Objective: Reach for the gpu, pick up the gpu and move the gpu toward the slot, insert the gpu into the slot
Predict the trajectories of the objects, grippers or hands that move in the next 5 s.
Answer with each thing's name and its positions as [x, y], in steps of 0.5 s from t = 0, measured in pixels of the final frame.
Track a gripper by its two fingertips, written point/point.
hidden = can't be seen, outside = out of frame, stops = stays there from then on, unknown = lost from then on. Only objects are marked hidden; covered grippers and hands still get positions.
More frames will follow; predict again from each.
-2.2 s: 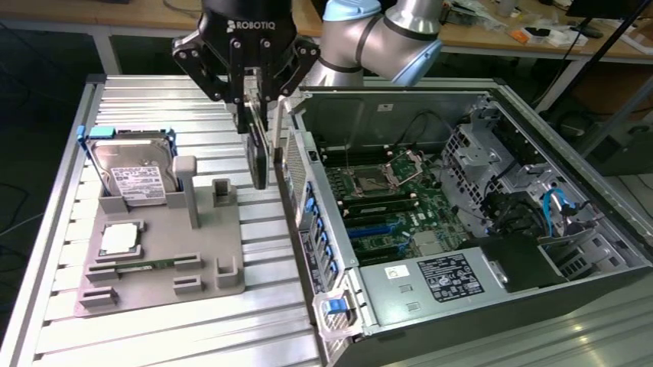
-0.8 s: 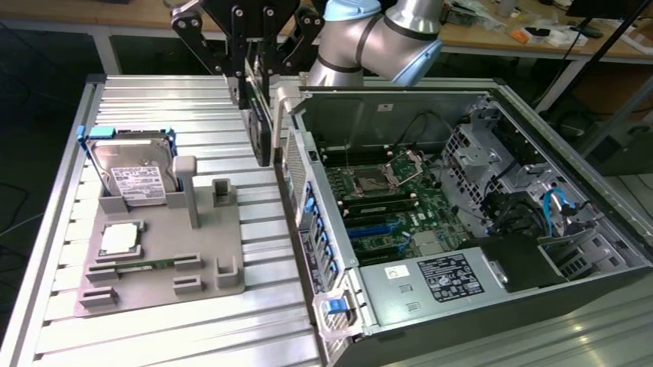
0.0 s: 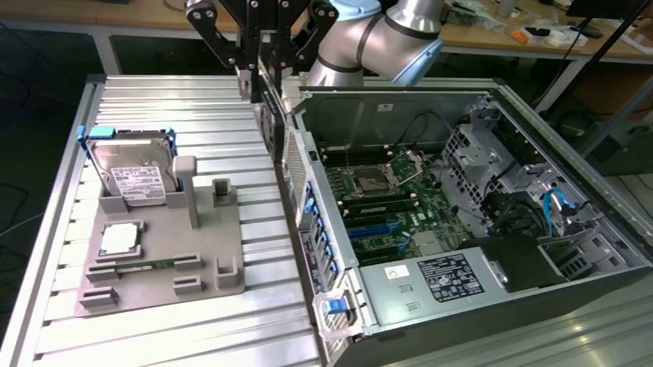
gpu card: [269, 107] [283, 106] [297, 105] [310, 105] [322, 105] [335, 105] [347, 106] [360, 106] [372, 107] [386, 107] [399, 109]
gripper: [272, 97]/[257, 99] [290, 97]/[274, 99] [302, 97]/[287, 99] [312, 97]/[297, 99] [323, 97]/[309, 99] [337, 97]/[323, 98] [352, 97]/[339, 98] [363, 98]/[350, 99] [376, 99]/[364, 100] [388, 100]/[375, 101] [402, 100]/[390, 102]

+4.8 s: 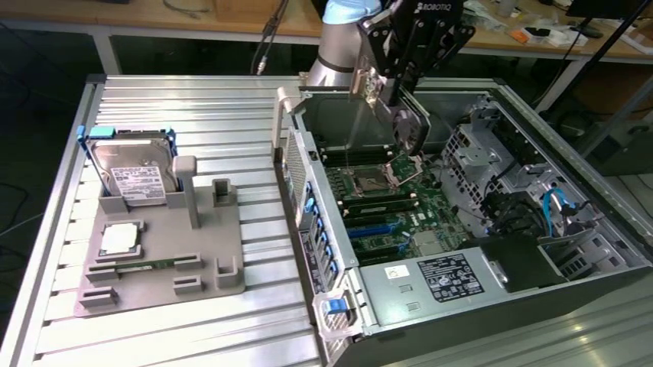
gpu card: [396, 108] [401, 110] [405, 111] [409, 112] [418, 114] [423, 115] [425, 115] [425, 115] [425, 114] [422, 113] [419, 112]
gripper: [396, 100]/[384, 102] [405, 101]/[393, 102] [407, 102]/[395, 103] [414, 104]/[403, 105] [423, 105]/[411, 105] [430, 106]/[418, 107] [431, 107]/[420, 107] stops

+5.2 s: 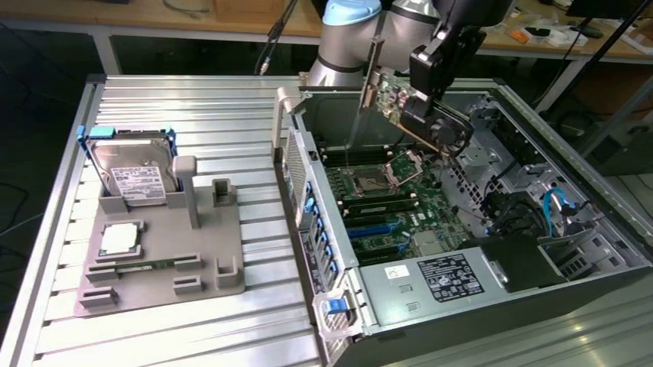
gpu card: [418, 112] [416, 112] [414, 113] [413, 114] [411, 115] [410, 117] [408, 118] [408, 120] [408, 122] [408, 124] [408, 127]
gripper: [427, 108]/[421, 112] [426, 108]/[420, 113] [425, 109]/[420, 115] [423, 110]/[420, 116] [422, 111]/[419, 118] [420, 112]/[419, 119] [419, 113]/[419, 120] [418, 114]/[418, 122] [420, 116]/[421, 124] stops

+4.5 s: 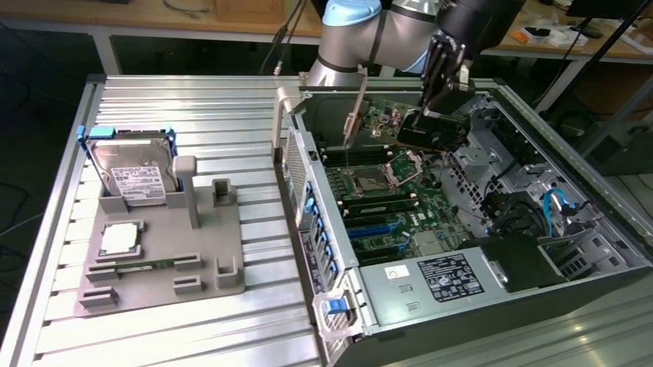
gpu card: [408, 124] [408, 127] [407, 130] [407, 133] [406, 137] [404, 141] [401, 145] [399, 148] [398, 152] [399, 156] [398, 160]
gripper: [419, 119]/[421, 126] [418, 120]/[421, 128] [417, 122]/[421, 130] [416, 124]/[422, 132] [415, 127]/[421, 135] [414, 131]/[419, 138] [411, 135]/[417, 143] [409, 140]/[414, 148] [409, 143]/[413, 151] [409, 146]/[414, 154] [410, 150]/[415, 158]

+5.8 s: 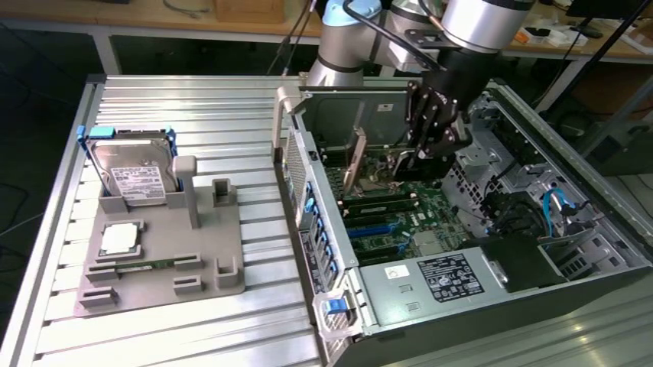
gpu card: [396, 166] [394, 169] [393, 172] [391, 174] [390, 177] [390, 180] [389, 185] [388, 188] [386, 191] [384, 196] [382, 201]
gripper: [410, 156]/[415, 164] [407, 160]/[412, 168] [405, 164]/[409, 172] [403, 167]/[408, 175] [402, 168]/[406, 176] [402, 174]/[406, 182] [401, 179]/[405, 187] [397, 181]/[401, 189] [396, 184]/[400, 193] [394, 189]/[398, 198] [392, 195]/[396, 203]

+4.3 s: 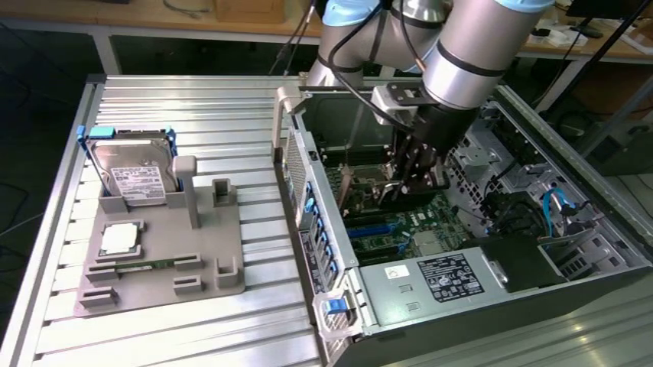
gpu card: [385, 194] [382, 199] [380, 203] [377, 207] [374, 208] [374, 209] [375, 210] [375, 212] [373, 213] stops
gripper: [395, 187]/[399, 196] [393, 192]/[397, 201] [390, 197]/[394, 206] [386, 201]/[390, 210] [384, 202]/[387, 211] [384, 203]/[387, 212] [385, 206]/[389, 215] [385, 207]/[389, 216] [382, 208]/[386, 217] [380, 209]/[383, 218] [377, 210]/[381, 219]

